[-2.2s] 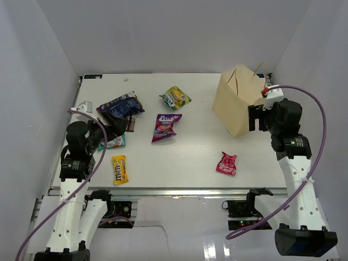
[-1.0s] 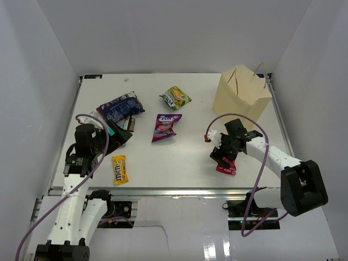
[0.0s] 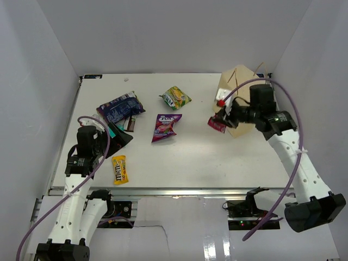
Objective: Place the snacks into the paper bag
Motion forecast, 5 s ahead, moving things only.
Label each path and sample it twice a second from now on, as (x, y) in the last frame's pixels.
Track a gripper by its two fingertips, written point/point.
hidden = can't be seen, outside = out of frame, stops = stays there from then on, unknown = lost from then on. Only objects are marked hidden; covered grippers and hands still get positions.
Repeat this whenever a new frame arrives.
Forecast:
small red snack packet: (219, 122) (248, 75) (250, 81) hidden hidden hidden hidden hidden hidden hidden hidden
large dark blue snack bag: (121, 108) (121, 108) (121, 108) (121, 108) (121, 108) (120, 107) (120, 106) (122, 104) (134, 109) (149, 119) (150, 120)
robot's left gripper: (119, 146)/(132, 137) (120, 149)/(133, 140) (121, 143)/(132, 132) (115, 131)/(125, 117) (120, 122)/(126, 107) (116, 125)/(119, 111) (117, 110)/(117, 110) (119, 99)/(119, 99) (136, 101)/(136, 101) (150, 112)/(150, 112) (153, 112)/(153, 112)
robot's right gripper: (214, 119)/(215, 116) (252, 63)/(256, 62) (246, 81)/(256, 78) (239, 97)/(255, 85) (229, 141)/(237, 125) (227, 144)/(233, 128) (226, 146)/(232, 129) (212, 149)/(213, 132) (184, 119)/(190, 107) (152, 130)/(162, 114) (152, 127)/(163, 112)

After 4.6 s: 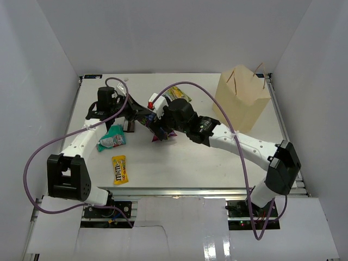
large dark blue snack bag: (149, 119) (150, 120) (152, 120) (163, 111) (177, 95) (224, 48) (245, 52) (248, 70) (249, 77) (249, 83) (247, 87)
robot's left gripper: (151, 112)/(151, 112) (154, 112)/(154, 112) (154, 112)/(155, 111) (142, 102)/(152, 97) (132, 111)/(145, 107) (129, 117)/(142, 112) (128, 122)/(141, 117) (127, 124)/(141, 119) stops
robot's right gripper: (151, 129)/(162, 113) (153, 125)/(161, 114) (155, 123)/(157, 120) (168, 118)/(169, 115) (177, 96)/(179, 93) (239, 32)/(243, 29) (251, 55)/(254, 54) (256, 69)/(259, 68) (255, 80)/(258, 80) (252, 83)/(255, 82) (250, 88)/(253, 87)

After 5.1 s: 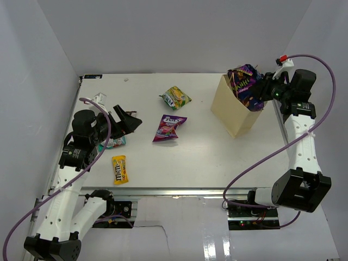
large dark blue snack bag: (246, 87) (238, 99) hidden hidden (237, 101) stops
purple Fox's candy bag: (169, 128) (169, 128) (169, 128) (169, 128) (169, 128) (168, 128) (173, 126) (214, 77) (245, 65) (247, 82) (245, 98)
robot's left gripper: (128, 125)/(141, 120) (128, 125)/(141, 120) (129, 125)/(142, 120) (129, 135)/(142, 127) (123, 150)/(137, 139) (115, 161)/(128, 148) (111, 162)/(125, 150) (110, 161)/(124, 149) (109, 161)/(124, 149) (111, 163)/(124, 150) (110, 172)/(124, 159)
robot's right gripper: (250, 88)/(253, 87) (246, 87)/(256, 85) (240, 90)/(250, 83) (196, 129)/(194, 106) (186, 141)/(174, 127) (174, 135)/(169, 128) (174, 131)/(174, 130) (203, 85)/(203, 84) (251, 63)/(252, 63) (246, 77)/(251, 75) (238, 87)/(251, 78)

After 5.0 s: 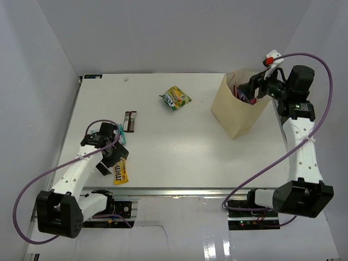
yellow M&M's packet: (120, 170) (121, 170) (128, 160) (152, 139) (160, 141) (160, 143) (175, 121) (226, 61) (247, 73) (251, 96) hidden
robot's left gripper: (110, 172)/(124, 159) (115, 171)/(124, 165) (129, 161)/(129, 161) (154, 138)/(154, 138) (162, 140)/(162, 140) (161, 144)/(164, 141) (157, 145)/(164, 142) (148, 140)/(159, 137) (131, 137)/(146, 133) (128, 135)/(144, 131) (154, 118)/(165, 109)
robot's right gripper: (239, 86)/(251, 77) (231, 114)/(240, 101) (210, 141)/(212, 129) (181, 141)/(187, 138) (160, 134)/(167, 131) (161, 134)/(162, 134) (169, 116)/(170, 115) (228, 45)/(231, 42) (252, 68)/(255, 67) (245, 83)/(258, 75) (237, 95)/(249, 79)

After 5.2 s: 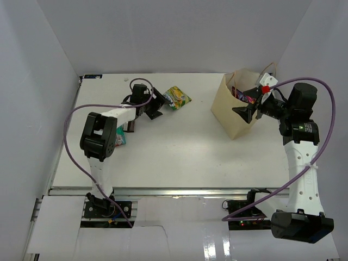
green and yellow Fox's candy bag: (176, 98) (176, 99) (175, 108) (174, 133) (173, 146) (175, 147) (178, 146) (200, 117) (249, 49) (250, 78) (233, 91)
robot's left gripper: (162, 113)/(170, 103) (171, 107)/(174, 103) (171, 111)/(172, 110) (170, 137)/(171, 138) (168, 152)/(169, 153) (170, 153)/(171, 154) (168, 150)/(169, 152) (152, 131)/(167, 142) (136, 133)/(152, 136) (129, 140)/(147, 139) (126, 143)/(145, 139)
robot's right gripper: (232, 107)/(242, 93) (228, 117)/(236, 101) (216, 130)/(219, 111) (191, 137)/(187, 116) (180, 146)/(174, 127) (177, 155)/(170, 138) (175, 150)/(174, 148) (189, 120)/(189, 119) (250, 43)/(252, 42) (247, 83)/(248, 82) (223, 101)/(231, 93)

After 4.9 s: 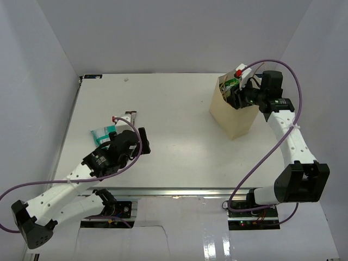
teal snack bag: (109, 137) (109, 137) (109, 137) (108, 138) (114, 134) (137, 132) (161, 140) (170, 150) (170, 153) (170, 156) (173, 158)
robot's left gripper: (128, 144)/(147, 141) (115, 142)/(131, 134) (115, 134)/(130, 128) (109, 139)/(122, 136) (116, 137)/(116, 137) (139, 129)/(139, 129) (165, 144)/(165, 144) (169, 150)/(169, 150) (169, 154)/(169, 154) (171, 154)/(171, 154) (170, 149)/(172, 150)
robot's right gripper: (225, 99)/(231, 94) (228, 87)/(242, 73) (245, 97)/(261, 82) (248, 104)/(264, 91) (256, 84)/(276, 70) (206, 118)/(208, 97) (181, 149)/(170, 131) (181, 150)/(169, 133) (184, 147)/(174, 130) (177, 157)/(166, 144) (177, 155)/(172, 149)

